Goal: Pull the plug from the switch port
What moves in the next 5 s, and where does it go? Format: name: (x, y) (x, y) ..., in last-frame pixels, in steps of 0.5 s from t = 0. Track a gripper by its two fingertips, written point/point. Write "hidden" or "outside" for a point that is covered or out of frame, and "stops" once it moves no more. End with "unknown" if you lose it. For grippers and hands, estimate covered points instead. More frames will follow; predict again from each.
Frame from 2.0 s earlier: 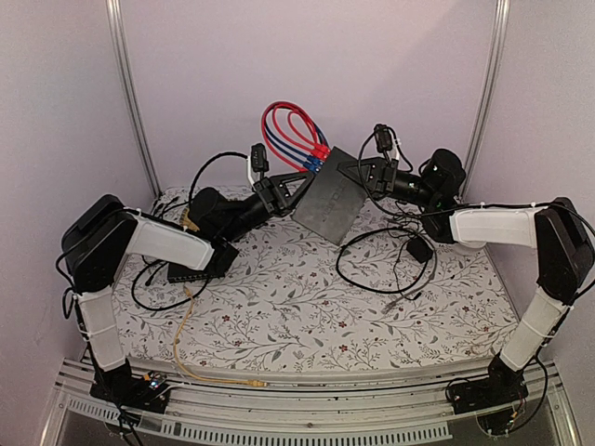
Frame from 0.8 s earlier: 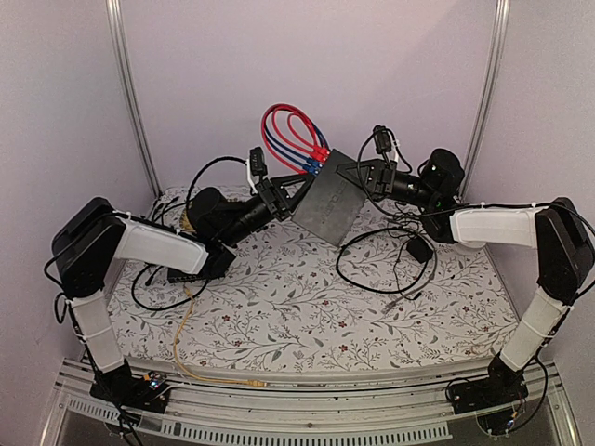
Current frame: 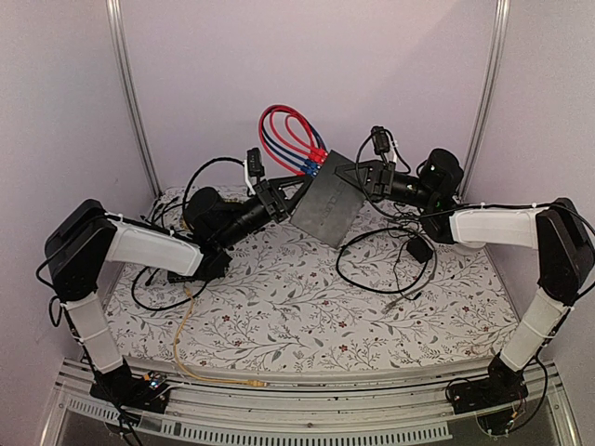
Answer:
grey network switch: (329, 199) (331, 200) (334, 203) (338, 203) (342, 204) (342, 211) (340, 211) (338, 212) (340, 219) (358, 217) (373, 200)
red ethernet cable: (285, 137) (280, 134) (273, 129) (271, 122) (269, 115) (271, 113) (277, 116) (285, 120) (282, 112) (257, 114) (285, 131)
blue ethernet cable: (290, 140) (291, 141) (293, 143) (298, 144) (303, 146) (306, 157) (304, 158) (303, 160) (306, 170) (330, 166) (355, 144)
robot's left gripper: (309, 179)/(309, 178) (308, 180)/(308, 179) (293, 168)/(292, 167) (284, 168)/(284, 167) (287, 149)/(287, 148) (288, 135)/(288, 134) (304, 150)/(303, 149) (310, 148)/(310, 147) (307, 144)/(307, 143) (282, 139)/(281, 138) (284, 152)/(284, 151)
robot's right gripper: (337, 171)/(336, 174) (337, 173)/(336, 176) (339, 176)/(337, 179) (347, 176)/(346, 179) (350, 176)/(348, 179) (347, 185)/(346, 189) (346, 185)/(346, 189) (341, 188)/(341, 192) (343, 200)/(343, 204) (364, 191)/(364, 196) (388, 172)/(388, 176)

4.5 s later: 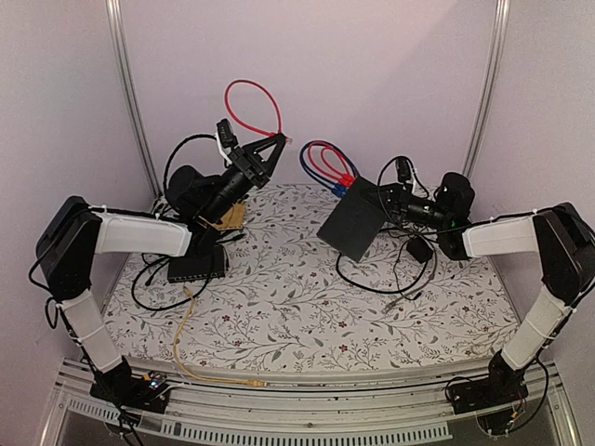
grey network switch: (357, 218) (372, 201) (387, 184) (397, 176) (402, 175) (402, 179) (402, 181) (402, 182) (402, 183) (405, 176) (408, 167)
red ethernet cable: (256, 112) (283, 130) (310, 148) (347, 162) (384, 178) (400, 203) (408, 214) (398, 227) (387, 235) (385, 238) (383, 242)
blue ethernet cable: (328, 167) (353, 145) (378, 123) (391, 110) (395, 106) (393, 112) (394, 115) (394, 117) (395, 119) (397, 110) (401, 98)
robot's left gripper: (283, 139)/(282, 138) (282, 149)/(282, 148) (317, 174)/(317, 173) (364, 191)/(363, 190) (392, 202)/(391, 201) (404, 225)/(403, 223) (406, 233)/(405, 231) (407, 254)/(402, 236) (398, 273)/(400, 250) (398, 288)/(403, 264) (407, 309)/(415, 287)
robot's right gripper: (363, 192)/(363, 197) (386, 174)/(386, 179) (406, 152)/(406, 156) (411, 150)/(412, 153) (416, 147)/(417, 150) (415, 150)/(416, 153) (415, 154)/(416, 157) (415, 155)/(416, 158) (414, 156)/(416, 159) (417, 147)/(419, 150) (424, 137)/(425, 140)

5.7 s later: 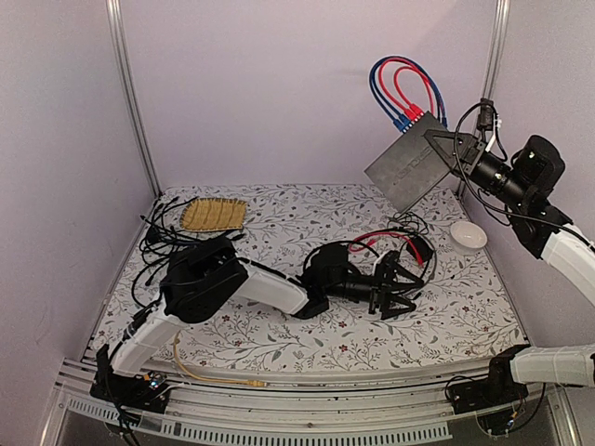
grey network switch: (413, 163) (415, 158) (417, 155) (411, 160) (399, 170) (385, 181) (370, 193) (353, 199) (342, 199) (338, 199) (334, 201)
red ethernet cable: (385, 244) (385, 252) (386, 258) stops
blue ethernet cable: (407, 91) (410, 86) (412, 83) (401, 89) (382, 102) (361, 118) (339, 134) (320, 142) (307, 142) (300, 143) (297, 145)
robot's left gripper: (415, 308)/(422, 286) (418, 314)/(428, 294) (420, 298)/(429, 279) (382, 251)/(384, 232) (350, 207)/(348, 199) (323, 185)/(322, 182) (317, 180)/(319, 178) (315, 179)/(318, 178) (314, 179)/(316, 177) (317, 175)/(319, 173) (317, 175)/(319, 173)
robot's right gripper: (427, 133)/(429, 136) (430, 129)/(432, 132) (432, 124)/(434, 128) (428, 126)/(430, 129) (416, 135)/(416, 139) (399, 155)/(397, 160) (381, 165)/(379, 170) (359, 172)/(357, 177) (350, 172)/(348, 177) (345, 172)/(342, 177) (341, 174)/(339, 179)

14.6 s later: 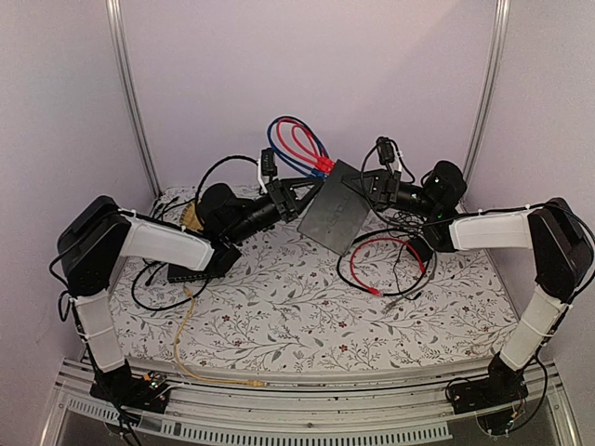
blue ethernet cable: (297, 148) (297, 149) (299, 149) (299, 148) (297, 152) (297, 153) (296, 155) (296, 156) (292, 153) (287, 147) (283, 135)
robot's left gripper: (321, 182)/(321, 181) (322, 182)/(322, 181) (325, 184)/(326, 183) (326, 182)/(326, 181) (322, 185)/(322, 184) (321, 186)/(321, 185) (321, 188)/(321, 187) (321, 188)/(321, 187) (319, 190)/(319, 189) (306, 177)/(305, 175) (295, 177)/(295, 175)

